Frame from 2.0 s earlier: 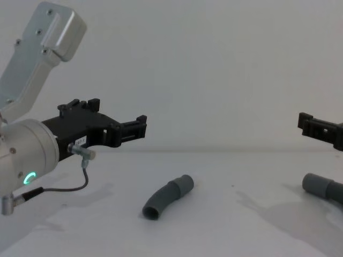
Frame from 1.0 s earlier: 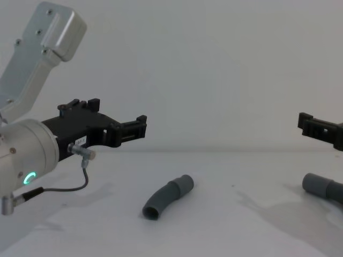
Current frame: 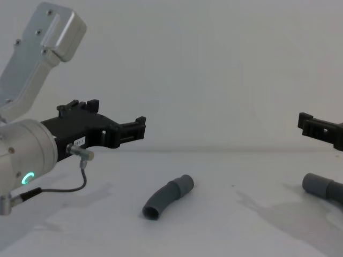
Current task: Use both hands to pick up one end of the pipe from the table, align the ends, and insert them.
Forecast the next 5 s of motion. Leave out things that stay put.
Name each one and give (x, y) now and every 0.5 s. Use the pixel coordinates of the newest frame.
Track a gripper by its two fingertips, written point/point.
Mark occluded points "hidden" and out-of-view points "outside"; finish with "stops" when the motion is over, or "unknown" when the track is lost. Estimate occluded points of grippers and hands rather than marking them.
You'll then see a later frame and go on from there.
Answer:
gray hose with white connector: (169, 195) (169, 195) (169, 195) (169, 195) (169, 195) (169, 195) (169, 195) (169, 195) (169, 195) (164, 193) (161, 190)
left gripper: (143, 128)/(94, 107) (150, 143)/(104, 121) (158, 157)/(114, 135) (168, 171)/(125, 149) (181, 182)/(139, 161) (188, 187)/(149, 167) (186, 186)/(151, 170) (184, 193)/(152, 177) (182, 198)/(150, 183) (174, 196)/(157, 186) (167, 193)/(160, 187)

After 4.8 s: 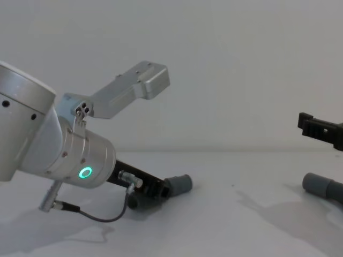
right gripper: (304, 128)/(300, 120) (304, 128)/(300, 120) (304, 128)/(300, 120) (319, 139)/(312, 131) (334, 156)/(327, 146) (342, 174)/(336, 163) (341, 187)/(332, 175) (335, 191)/(325, 179) (330, 192)/(320, 178) (317, 187)/(325, 184) (314, 190)/(331, 188)

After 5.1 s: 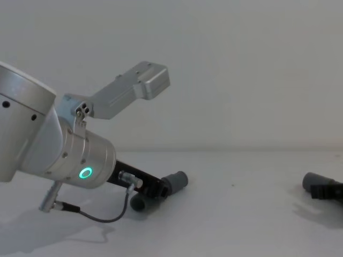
gray hose with white connector: (160, 190) (160, 190) (160, 190) (160, 190) (160, 190) (166, 186) (181, 162) (193, 135) (188, 124) (185, 121) (190, 121)
gray hose with socket: (334, 193) (334, 194) (332, 197) (329, 197) (328, 198) (327, 194) (327, 171) (330, 143) (332, 127) (334, 130) (332, 136)
left gripper: (166, 192)/(160, 187) (166, 192)/(160, 187) (166, 192)/(160, 187) (166, 192)/(160, 187) (166, 192)/(160, 187) (171, 188)/(165, 183) (184, 165)/(178, 158) (194, 139)/(188, 130) (187, 128)/(180, 116) (181, 125)/(175, 111) (184, 125)/(179, 111)
right gripper: (314, 192)/(332, 188) (313, 196)/(333, 190) (318, 196)/(330, 191) (325, 197)/(328, 192) (326, 197)/(327, 192) (326, 193)/(327, 189) (327, 171)/(329, 167) (332, 145)/(334, 139) (338, 130)/(340, 123) (342, 134)/(342, 124) (341, 140)/(341, 128)

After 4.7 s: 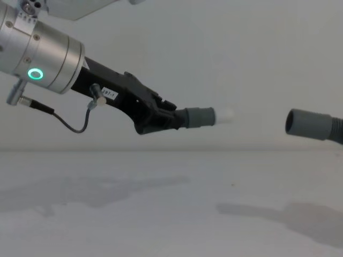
gray hose with white connector: (184, 119) (194, 123) (204, 126) (202, 127) (198, 127) (197, 129) (201, 130) (205, 130) (209, 130) (211, 130) (213, 131)
gray hose with socket: (334, 133) (330, 139) (326, 145) (323, 145) (320, 143) (316, 141) (314, 141) (312, 140) (311, 138) (309, 134) (311, 133)
left gripper: (180, 123)/(174, 109) (187, 126)/(183, 112) (193, 130)/(192, 114) (192, 131)/(190, 115) (188, 132)/(186, 115) (188, 133)/(186, 116) (192, 134)/(191, 117) (196, 135)/(195, 117) (200, 136)/(199, 118) (204, 137)/(202, 119) (205, 138)/(204, 120)
right gripper: (342, 137)/(342, 126) (340, 142)/(340, 130) (336, 147)/(336, 134) (334, 148)/(333, 135) (331, 146)/(331, 134) (327, 145)/(327, 133) (324, 144)/(325, 132) (322, 144)/(323, 132) (319, 142)/(321, 130) (318, 138)/(319, 127) (321, 137)/(322, 126)

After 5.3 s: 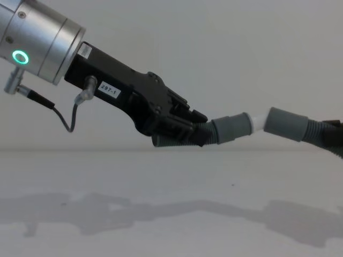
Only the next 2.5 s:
gray hose with white connector: (213, 131) (216, 132) (218, 134) (219, 136) stops
left gripper: (205, 139)/(205, 121) (208, 141)/(208, 122) (211, 144)/(212, 125) (212, 146)/(213, 127) stops

